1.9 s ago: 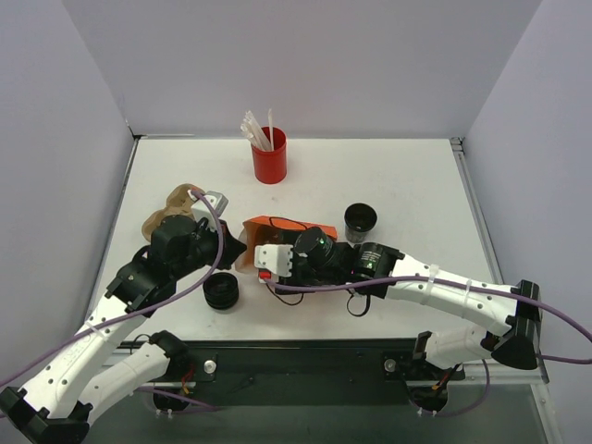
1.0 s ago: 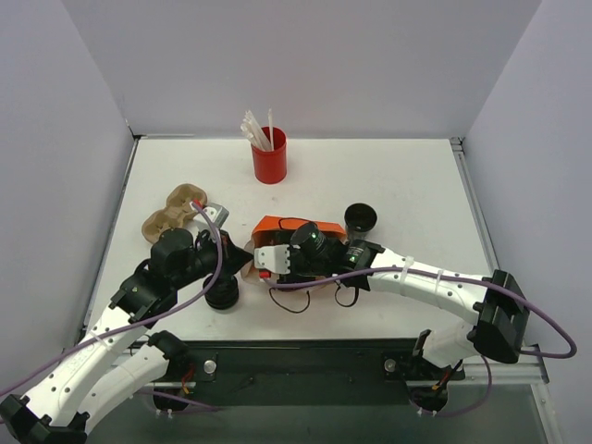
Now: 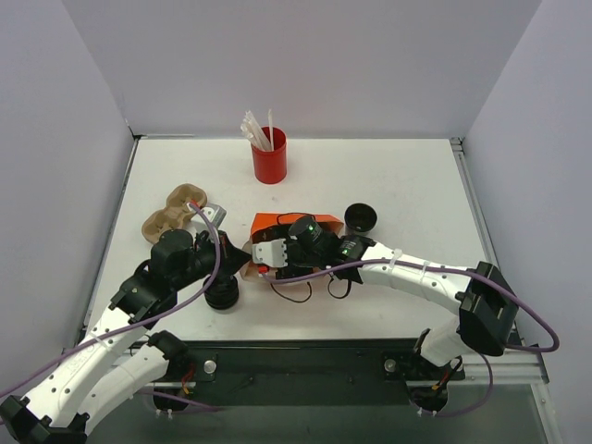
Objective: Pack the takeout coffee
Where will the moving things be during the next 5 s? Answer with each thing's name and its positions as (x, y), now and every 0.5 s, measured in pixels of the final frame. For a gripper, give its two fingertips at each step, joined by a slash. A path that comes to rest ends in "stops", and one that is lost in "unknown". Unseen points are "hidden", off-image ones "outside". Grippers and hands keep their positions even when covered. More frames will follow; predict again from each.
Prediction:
robot's right gripper: (291, 259)/(289, 235) (305, 258)/(303, 234) (313, 255)/(309, 231) (312, 252)/(308, 229) (312, 252)/(308, 229) (315, 252)/(312, 227) (317, 251)/(314, 227) (317, 250)/(316, 226) (319, 252)/(319, 223) stops

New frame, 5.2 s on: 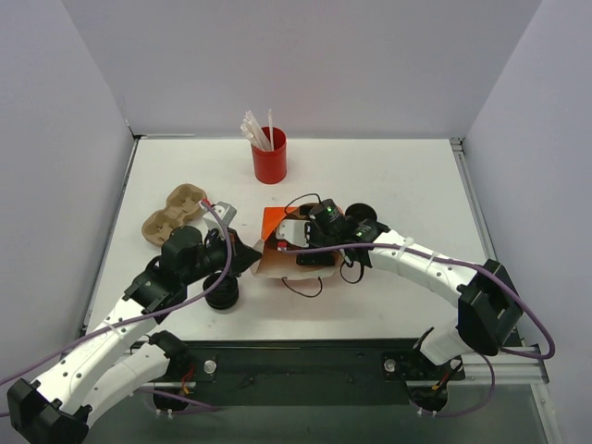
orange paper bag: (298, 241) (297, 237) (297, 236) (297, 234) (297, 232) (296, 230) (293, 226) (288, 222) stops
robot's left gripper: (260, 254)/(260, 254) (259, 249)/(259, 249) (259, 248)/(259, 248) (259, 245)/(259, 245) (258, 243)/(258, 243) (259, 236)/(259, 236) (253, 221)/(261, 222) (238, 204)/(259, 206) (211, 176)/(238, 176) (208, 137)/(231, 133) (231, 126)/(246, 125)
robot's right gripper: (318, 250)/(320, 220) (315, 248)/(318, 217) (314, 250)/(316, 219) (310, 249)/(314, 217) (306, 243)/(311, 212) (298, 226)/(307, 196) (290, 214)/(299, 190) (284, 195)/(298, 173) (285, 176)/(308, 157) (316, 184)/(348, 170) (330, 191)/(365, 180)

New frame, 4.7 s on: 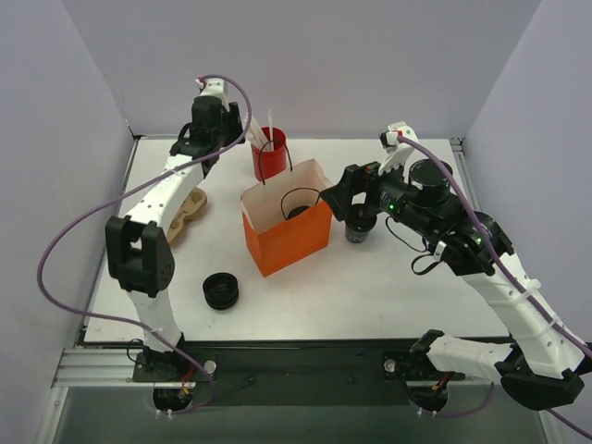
white wrapped straw: (261, 142) (261, 142) (261, 142) (261, 142) (261, 142) (260, 141) (255, 128) (248, 105) (259, 159) (272, 184) (286, 206)
robot's left gripper: (223, 130)/(242, 128) (235, 125)/(250, 125) (244, 129)/(259, 130) (245, 130)/(256, 131) (245, 132)/(256, 133) (251, 126)/(251, 126) (252, 115)/(252, 115) (220, 70)/(220, 70) (216, 137)/(216, 137) (239, 155)/(239, 155) (247, 186)/(268, 191)
robot's right gripper: (323, 193)/(356, 181) (330, 191)/(365, 179) (331, 191)/(367, 177) (332, 192)/(368, 177) (334, 190)/(370, 174) (334, 191)/(370, 175) (338, 191)/(374, 174) (350, 192)/(387, 177) (352, 181)/(391, 166) (352, 180)/(391, 166) (356, 204)/(393, 201)

